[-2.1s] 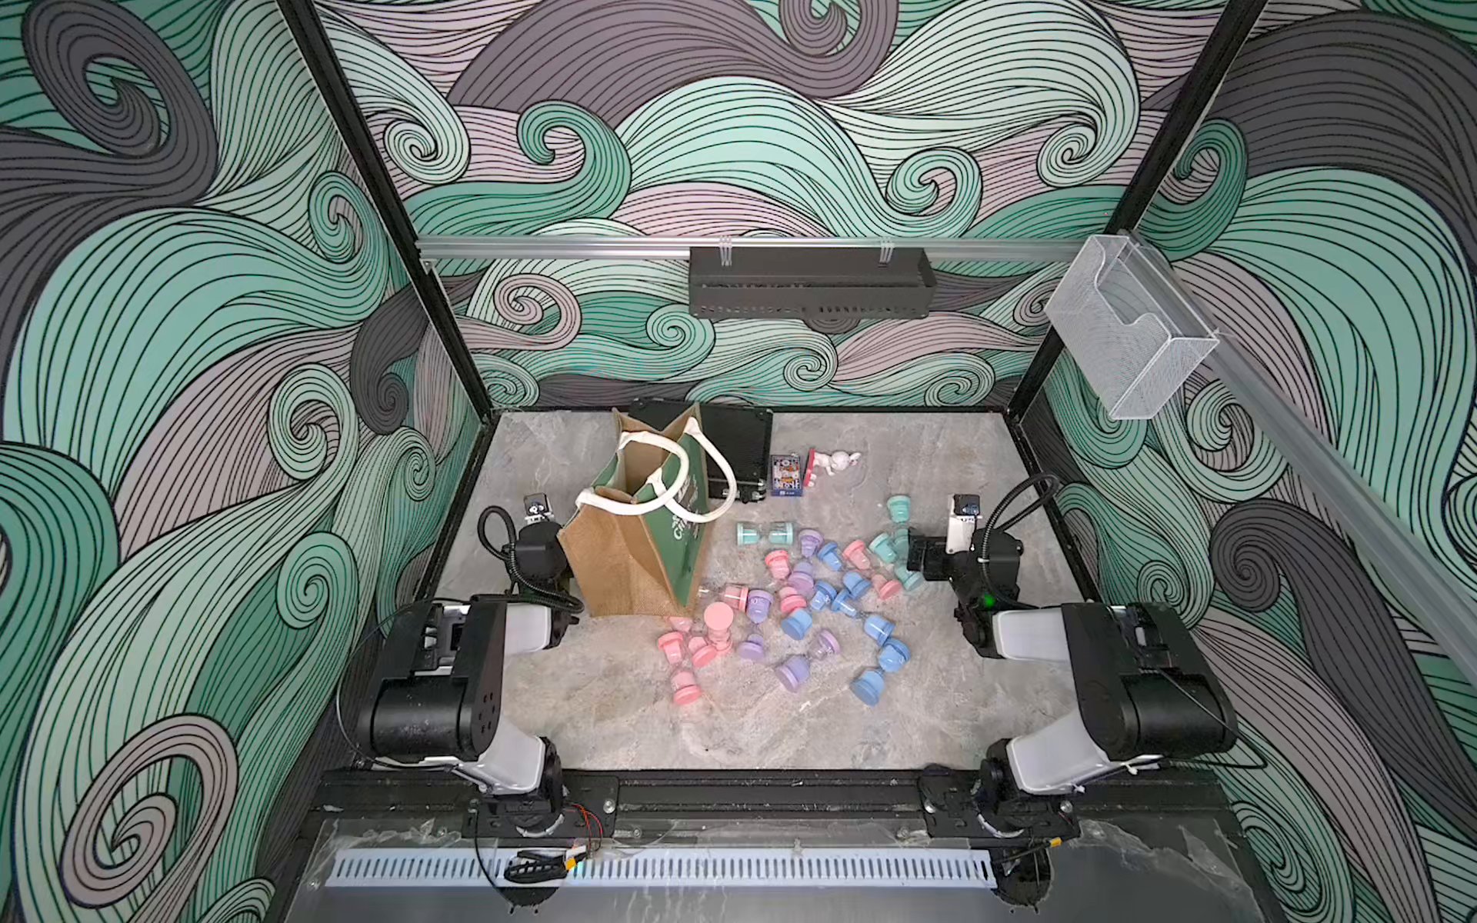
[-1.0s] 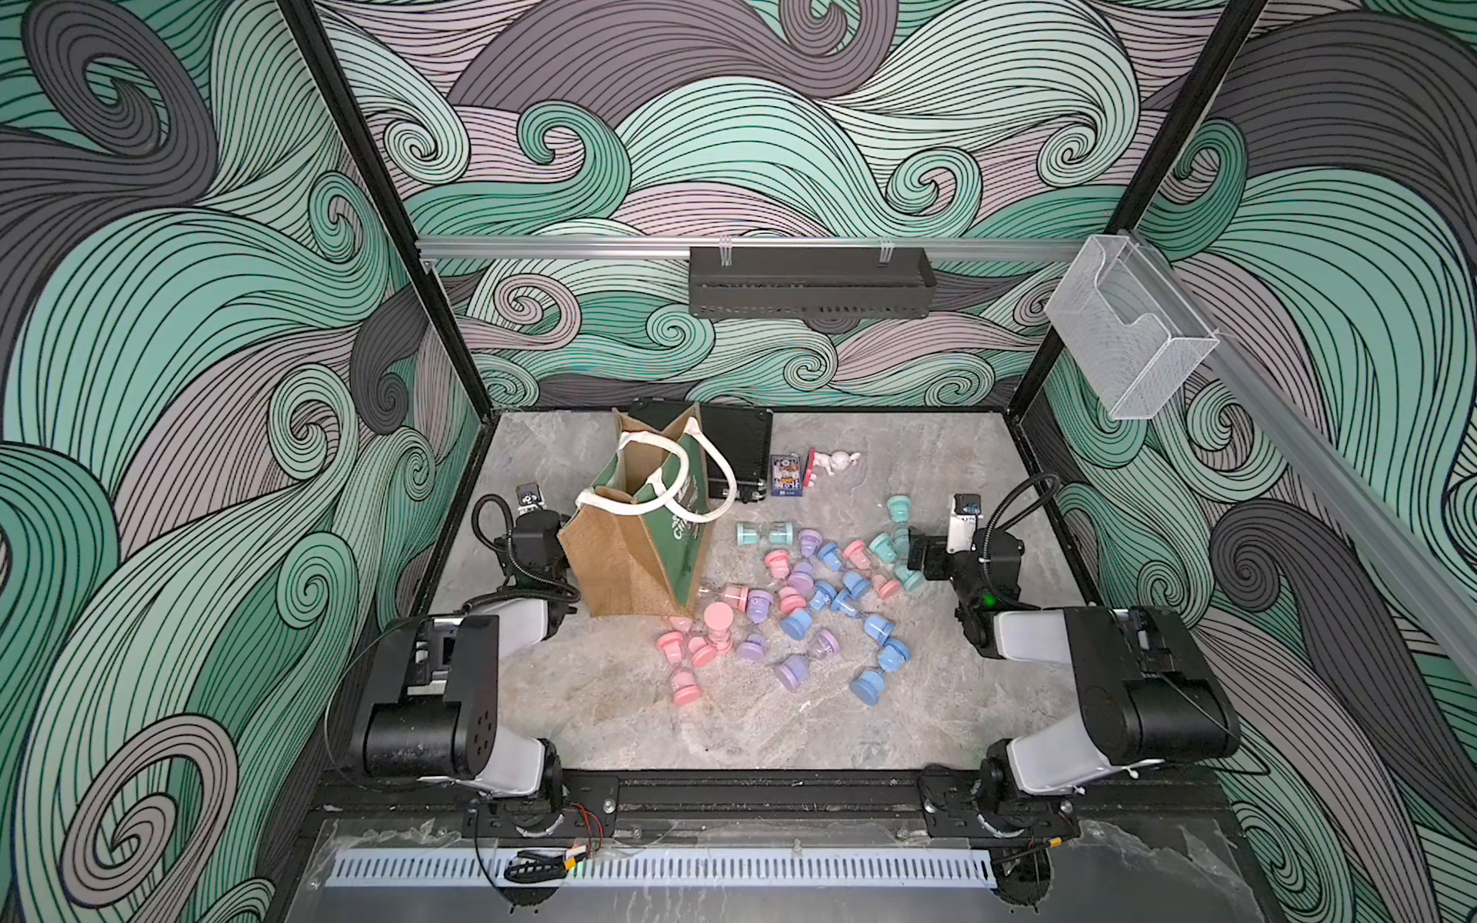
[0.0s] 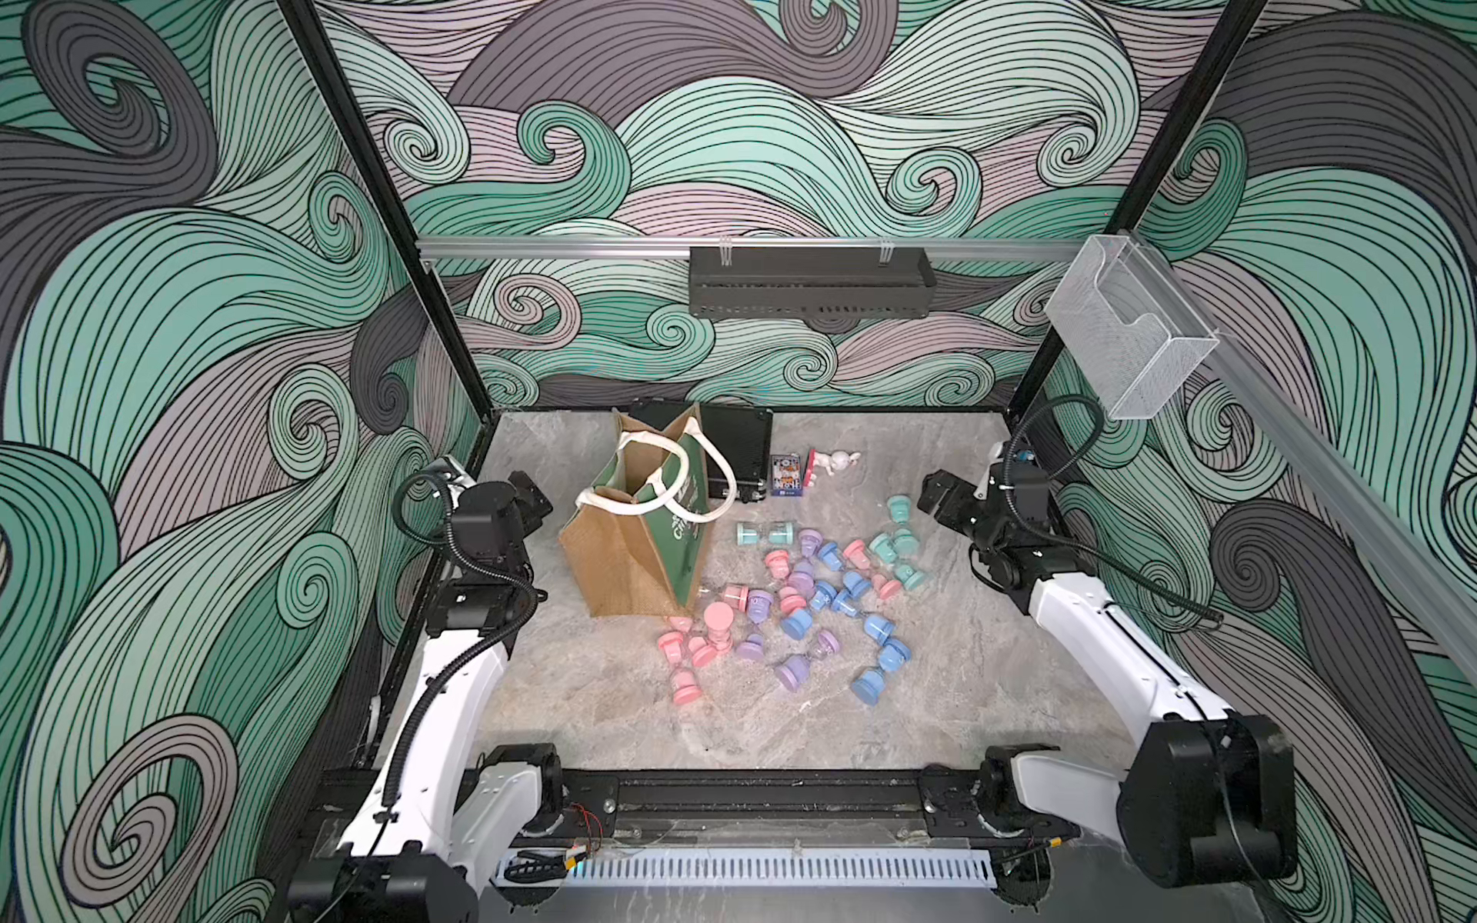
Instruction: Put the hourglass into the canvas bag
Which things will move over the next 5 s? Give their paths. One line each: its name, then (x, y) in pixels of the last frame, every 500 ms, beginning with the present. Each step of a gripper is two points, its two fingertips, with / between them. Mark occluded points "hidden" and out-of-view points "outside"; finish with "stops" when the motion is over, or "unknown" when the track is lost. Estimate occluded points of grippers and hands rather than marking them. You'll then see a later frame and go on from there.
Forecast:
canvas bag: (642, 519) (642, 519) (642, 519) (642, 519) (642, 519) (642, 519) (642, 519) (642, 517) (643, 515) (636, 508) (613, 495)
pink hourglass: (718, 623) (718, 623) (718, 623) (718, 623) (718, 623) (722, 601) (768, 568) (769, 555) (767, 545) (747, 508) (703, 460)
robot's left gripper: (459, 516)/(516, 477) (503, 523)/(558, 489) (519, 527)/(574, 497) (527, 533)/(581, 504) (523, 522)/(581, 497) (548, 501)/(609, 493) (614, 494)/(662, 515) (632, 492)/(661, 518) (636, 476)/(647, 487) (630, 441)/(634, 445) (585, 371)/(590, 373)
robot's right gripper: (926, 479)/(977, 504) (809, 568)/(863, 565) (741, 644)/(789, 618) (705, 635)/(743, 612) (705, 635)/(729, 618) (712, 612)/(734, 598) (763, 569)/(786, 559) (767, 569)/(790, 559) (767, 565)/(790, 554) (746, 507)/(770, 496) (700, 455)/(724, 443)

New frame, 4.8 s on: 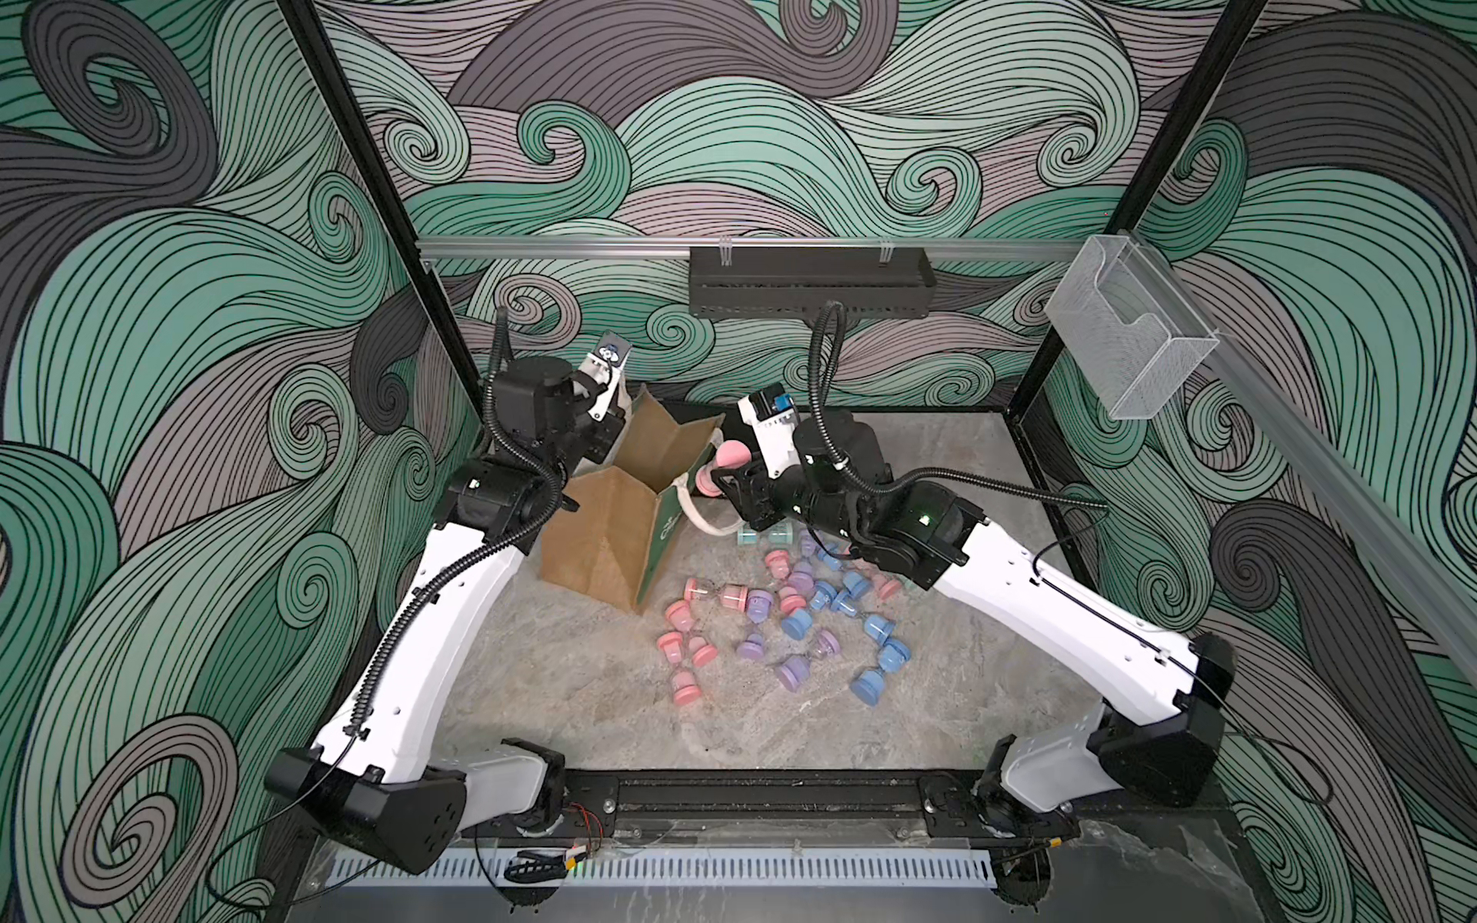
canvas bag: (625, 501) (588, 485) (616, 496) (598, 501) (588, 509) (584, 512) (584, 512) (587, 509) (593, 503) stops
pink hourglass: (722, 468) (665, 443) (681, 466) (662, 487) (648, 484) (636, 485) (632, 484) (632, 480) hidden hidden hidden
robot's left gripper: (594, 388)/(599, 391) (595, 381)/(599, 382) (572, 374)/(577, 374) (533, 398)/(536, 396) (450, 447)/(489, 422) (488, 460)/(524, 441) (540, 469)/(566, 460) (560, 464)/(562, 464) (575, 448)/(577, 448) (590, 440)/(591, 440) (587, 440)/(588, 439)
robot's right gripper: (718, 474)/(743, 462) (659, 446)/(683, 435) (671, 473)/(692, 464) (655, 495)/(676, 486) (640, 488)/(662, 477) (630, 492)/(651, 480) (629, 492)/(649, 479) (624, 484)/(645, 470) (621, 471)/(642, 458) (638, 490)/(668, 472) (666, 466)/(706, 446)

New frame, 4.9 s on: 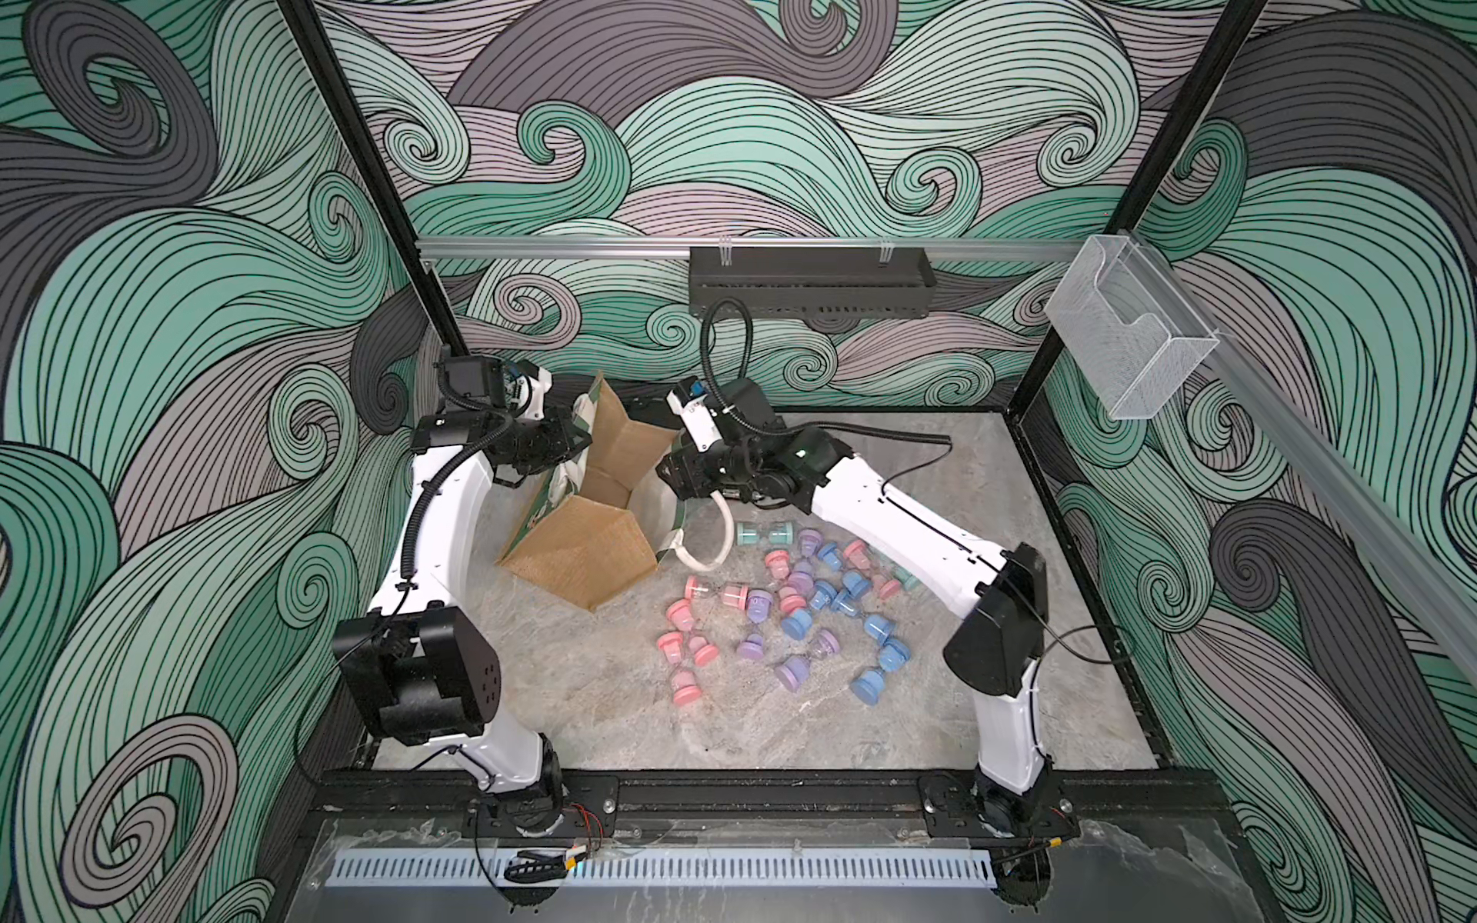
canvas bag: (598, 498) (584, 498) (571, 507) (561, 514) (562, 512) (568, 510) (575, 510) (594, 503) (620, 484) stops
pink hourglass: (690, 632) (690, 632) (690, 632) (690, 632) (690, 632) hidden (736, 554) (673, 495) (658, 478) (656, 491) (652, 508)
robot's left gripper: (589, 440)/(590, 439) (570, 446)/(572, 445) (530, 463)/(531, 462) (539, 468)/(540, 466) (543, 468)/(544, 467) (547, 467)/(548, 466) (555, 465)/(556, 464) (582, 454)/(583, 453) (609, 433)/(610, 432) (606, 442)/(607, 440) (598, 448)/(599, 447)
robot's right gripper: (659, 470)/(696, 451) (703, 552)/(743, 529) (704, 650)/(737, 629) (692, 653)/(722, 635) (693, 654)/(715, 641) (705, 648)/(726, 634) (735, 596)/(758, 584) (675, 510)/(699, 497) (660, 494)/(683, 484) (664, 508)/(685, 499) (655, 509)/(690, 492)

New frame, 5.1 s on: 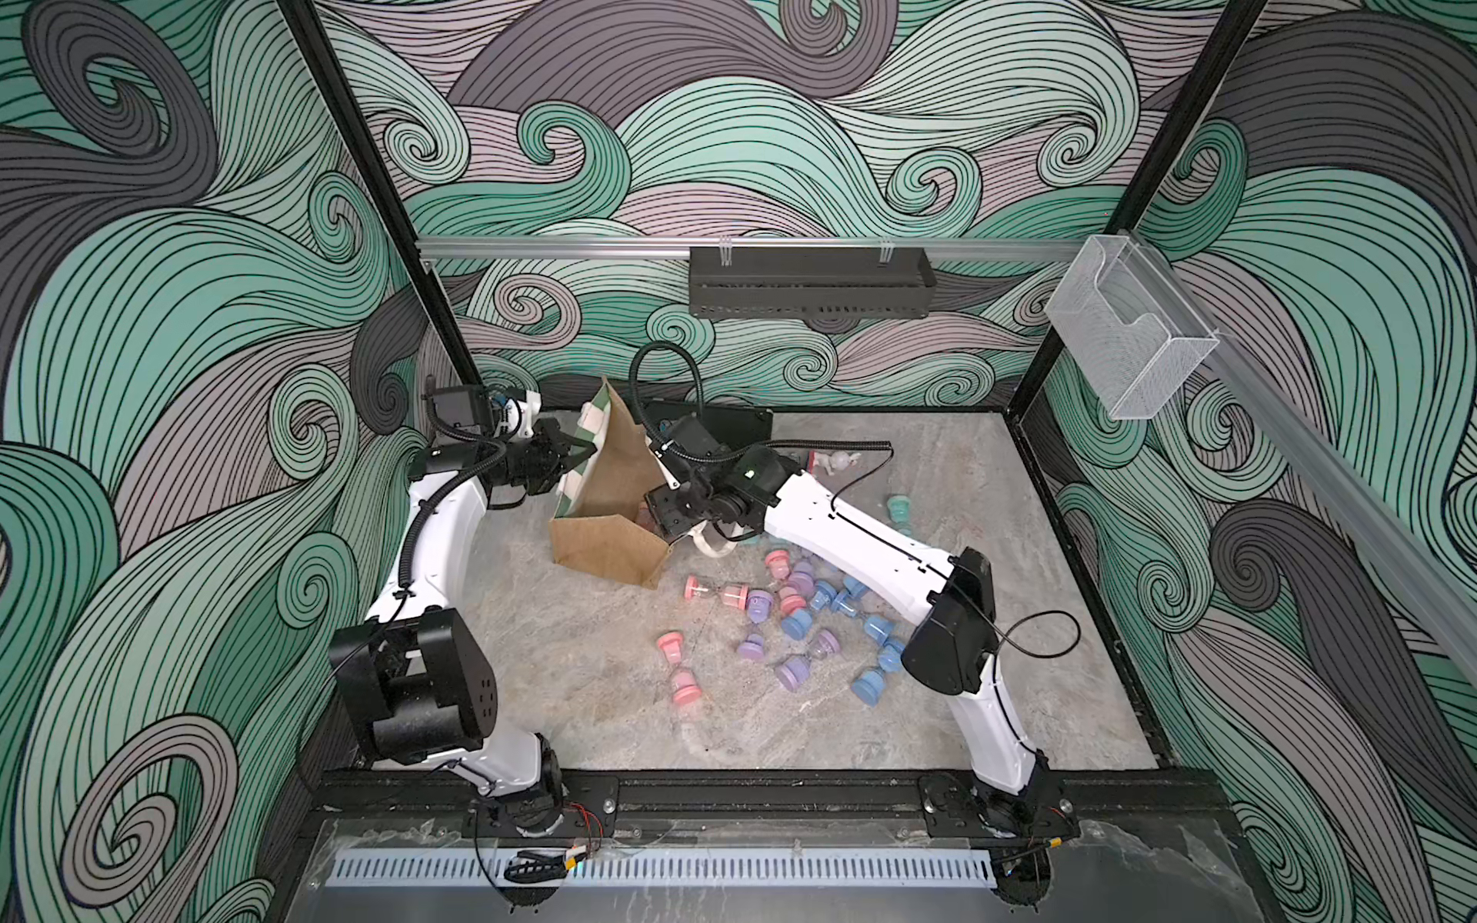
canvas bag: (616, 489) (596, 517) (590, 527) (591, 524) (593, 519) (603, 516) (612, 515) stops
pink hourglass: (679, 667) (679, 667) (679, 667) (679, 667) (679, 667) (679, 667) (679, 667) (675, 665) (666, 660) (649, 635) (640, 546)
robot's left gripper: (593, 450)/(593, 449) (563, 477)/(564, 475) (528, 477)/(557, 453) (518, 504)/(567, 485) (597, 631)/(640, 614) (643, 651)/(684, 640) (658, 651)/(690, 642) (663, 658)/(684, 653) (657, 646)/(679, 641) (643, 619)/(667, 616) (630, 499)/(657, 499)
robot's right gripper: (654, 510)/(690, 492) (635, 533)/(682, 506) (653, 534)/(709, 499) (714, 611)/(763, 576) (742, 645)/(783, 616) (743, 646)/(781, 620) (746, 638)/(784, 614) (745, 636)/(783, 613) (743, 630)/(781, 607) (739, 611)/(777, 586) (733, 583)/(770, 557)

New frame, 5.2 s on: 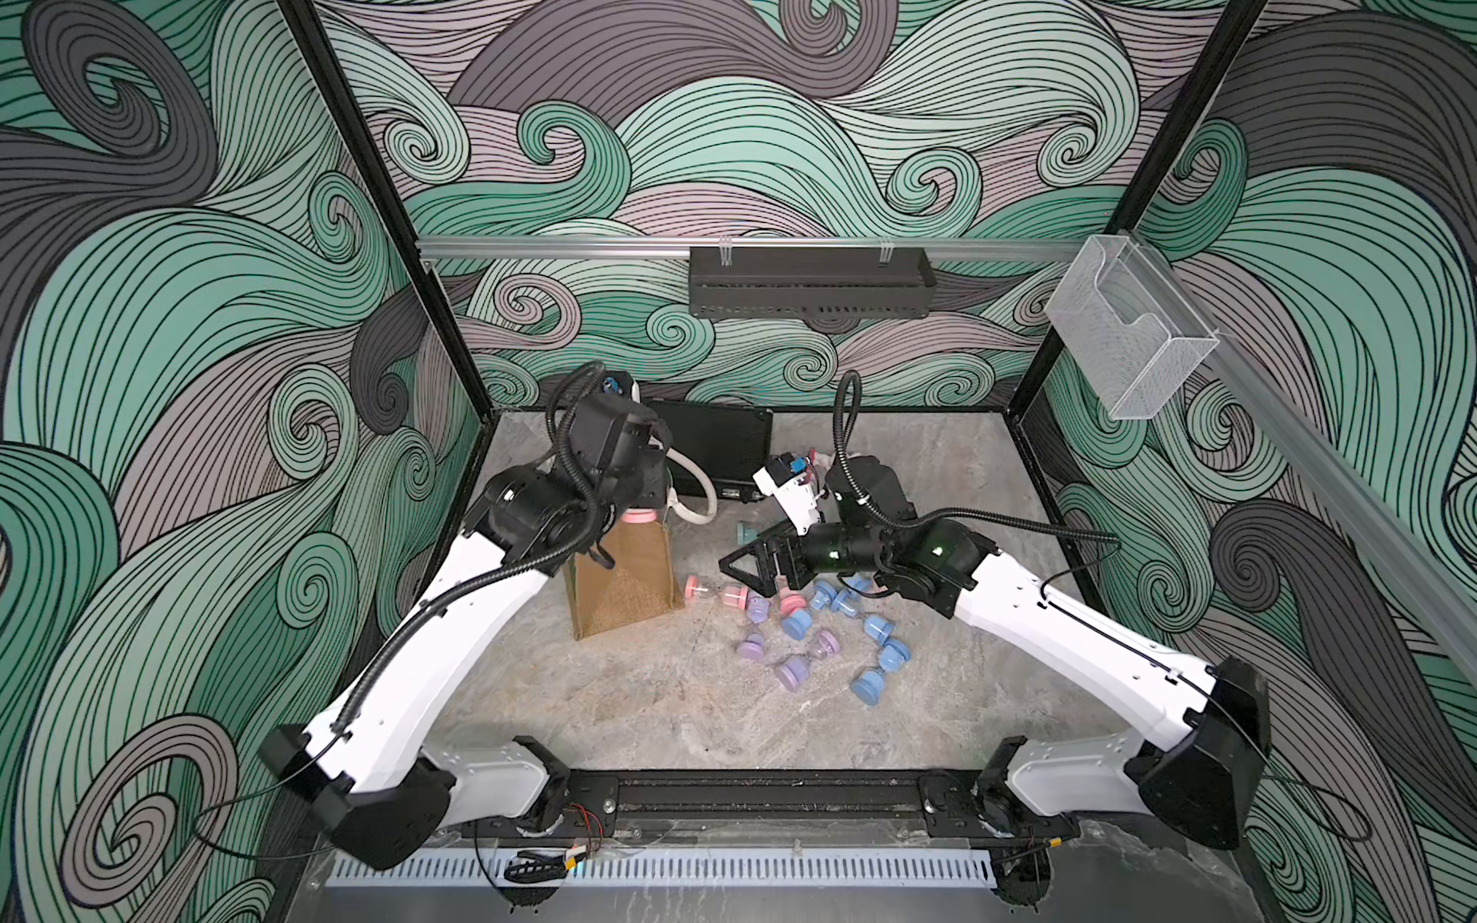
robot's left gripper: (627, 460)/(653, 460) (619, 450)/(641, 447) (619, 466)/(640, 464) (618, 471)/(640, 469) (597, 454)/(635, 450) (633, 463)/(671, 459) (693, 568)/(729, 575) (724, 629)/(760, 637) (736, 638)/(770, 648) (735, 645)/(763, 653) (736, 650)/(760, 657)
robot's right gripper: (721, 565)/(759, 541) (713, 556)/(751, 534) (719, 547)/(757, 530) (720, 547)/(758, 530) (725, 547)/(763, 530) (761, 563)/(803, 548) (794, 608)/(838, 598) (806, 636)/(849, 627) stops

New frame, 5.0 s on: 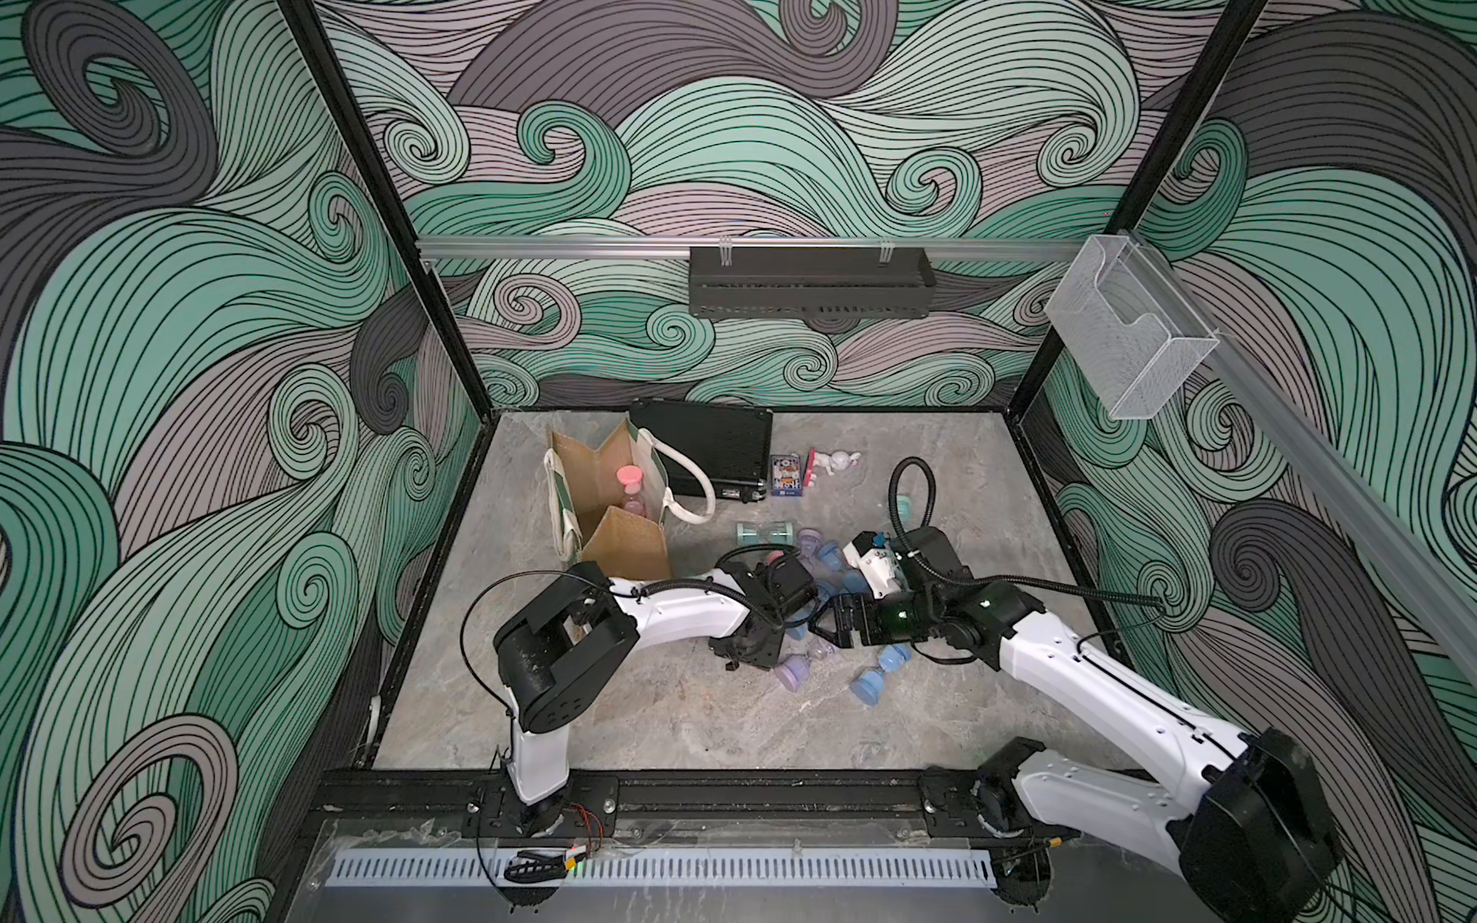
robot's left gripper: (735, 650)/(760, 657) (731, 641)/(756, 648) (726, 606)/(752, 615) (722, 527)/(751, 538) (640, 464)/(670, 471) (604, 486)/(632, 488) (598, 495)/(622, 493) (600, 501)/(624, 498) (599, 495)/(631, 491) (581, 474)/(621, 468) (605, 471)/(647, 473)
robot's right gripper: (809, 626)/(853, 623) (811, 624)/(854, 621) (809, 598)/(851, 593) (805, 566)/(844, 558) (750, 557)/(787, 542) (726, 557)/(763, 544) (726, 559)/(763, 546) (731, 558)/(768, 547) (741, 549)/(778, 538) (762, 550)/(799, 539) (791, 565)/(829, 560)

